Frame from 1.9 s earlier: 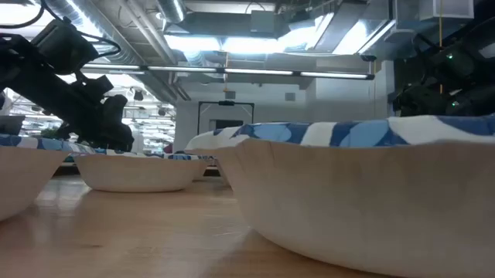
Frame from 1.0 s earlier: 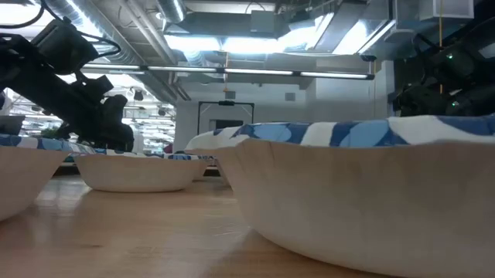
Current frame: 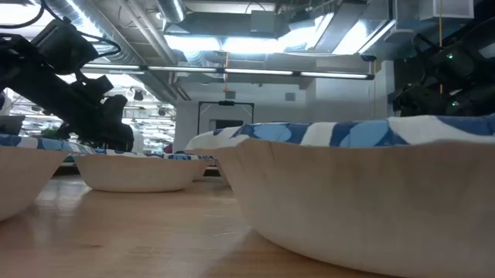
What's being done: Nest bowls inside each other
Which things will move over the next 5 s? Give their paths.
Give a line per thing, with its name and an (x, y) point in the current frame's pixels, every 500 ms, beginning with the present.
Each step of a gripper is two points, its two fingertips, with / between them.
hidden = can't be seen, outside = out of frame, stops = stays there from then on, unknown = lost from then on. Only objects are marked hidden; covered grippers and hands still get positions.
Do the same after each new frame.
blue patterned paper bowl: hidden hidden hidden hidden hidden hidden hidden hidden (352, 130) (312, 86) (282, 107)
blue patterned paper bowl: (258, 171) (258, 171) (258, 171) (258, 171) (258, 171) (258, 171) (258, 171) (258, 171) (244, 169) (240, 171) (240, 171)
blue patterned paper bowl: (138, 171) (138, 171) (138, 171) (138, 171) (138, 171) (138, 171) (138, 171) (138, 171) (130, 171) stops
robot's right gripper: (375, 146)/(377, 155) (374, 145)/(376, 154) (368, 134)/(370, 143) (357, 80)/(357, 102) (362, 69)/(366, 84) (391, 144)/(406, 149) (394, 173)/(406, 176) (393, 173)/(394, 173) (360, 124)/(360, 124) (328, 82)/(328, 83) (276, 117)/(276, 118)

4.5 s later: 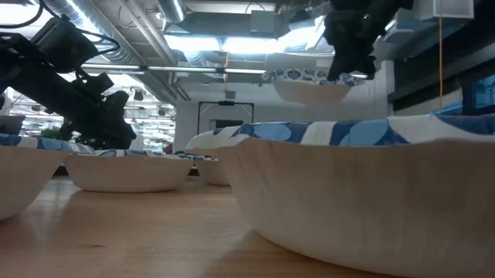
blue patterned paper bowl: (312, 86) (282, 107) (252, 129) (236, 149) (240, 168) (240, 168) (240, 168) (240, 168) (240, 168) (240, 168) (247, 168)
blue patterned paper bowl: hidden hidden hidden hidden hidden hidden hidden hidden (251, 107) (247, 124) (247, 159)
robot's right gripper: (328, 82)/(328, 83) (276, 117)/(276, 118) (251, 134)/(251, 134) (253, 135)/(256, 139) (290, 131)/(291, 133) (318, 164)/(312, 163) (312, 166)/(311, 166) (298, 139)/(298, 139) (273, 94)/(273, 94) (265, 107)/(265, 107) (272, 127)/(270, 128)

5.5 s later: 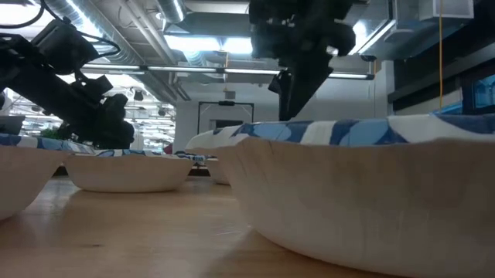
blue patterned paper bowl: (364, 195) (364, 195) (364, 195) (365, 195) (368, 195) (361, 193) (317, 160) (234, 95) (244, 120) (245, 139) (247, 162)
robot's right gripper: (292, 115)/(284, 122) (316, 104)/(302, 115) (322, 91)/(304, 107) (339, 147)/(323, 156) (345, 157)/(333, 164) (338, 162)/(337, 163) (298, 111)/(297, 112) (254, 76)/(254, 76) (266, 103)/(266, 103) (268, 124)/(268, 124) (267, 129)/(268, 130)

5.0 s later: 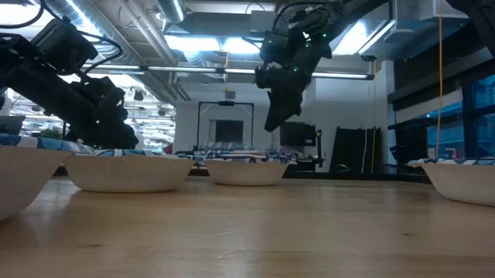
blue patterned paper bowl: (469, 181) (469, 181) (469, 181) (469, 181) (469, 181) (469, 170) (472, 164) (475, 174) (477, 180) stops
robot's right gripper: (267, 129)/(268, 130) (282, 125)/(283, 129) (307, 100)/(305, 106) (384, 109)/(381, 116) (455, 142)/(446, 146) (458, 168)/(449, 169) (447, 174)/(441, 175) (454, 172)/(447, 175) (448, 163)/(433, 169) (449, 162)/(437, 168) (462, 168)/(451, 173)

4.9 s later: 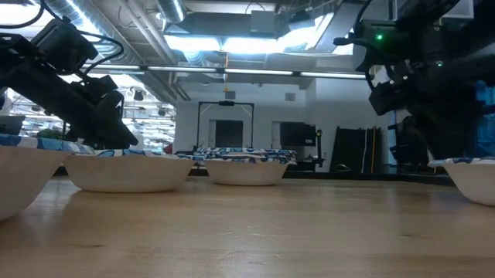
blue patterned paper bowl: (479, 181) (477, 177) (389, 161) (300, 145) (246, 141) (243, 155) (241, 161) stops
robot's left gripper: (130, 147)/(137, 144) (130, 147)/(137, 144) (130, 147)/(137, 144) (130, 147)/(137, 144) (130, 147)/(137, 144) (129, 147)/(137, 144) (149, 125)/(154, 116) (151, 121)/(158, 106) (153, 116)/(159, 106) (147, 140)/(148, 142) (141, 159)/(139, 165)
robot's right gripper: (456, 164)/(445, 168) (472, 181)/(466, 183) (381, 137)/(381, 137) (267, 86)/(267, 86) (249, 128)/(249, 128) (253, 130)/(258, 133) (263, 117)/(268, 120) (291, 84)/(295, 89) (308, 89)/(313, 95) stops

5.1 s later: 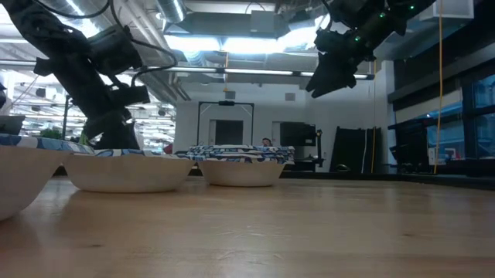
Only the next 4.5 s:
blue patterned paper bowl: hidden hidden hidden hidden (196, 113) (229, 109) (246, 143) (247, 150) (247, 154) (247, 154)
robot's left gripper: (142, 159)/(141, 165) (148, 157)/(147, 160) (145, 165)/(144, 167) (164, 148)/(164, 148) (204, 84)/(204, 84) (223, 96)/(223, 96) (248, 131)/(250, 130) (254, 114)/(258, 113) (251, 109)/(257, 105) (203, 104)/(199, 100)
robot's right gripper: (307, 91)/(312, 97) (307, 91)/(312, 97) (311, 95)/(316, 101) (311, 95)/(316, 100) (311, 95)/(316, 100) (311, 94)/(316, 101) (319, 101)/(324, 107) stops

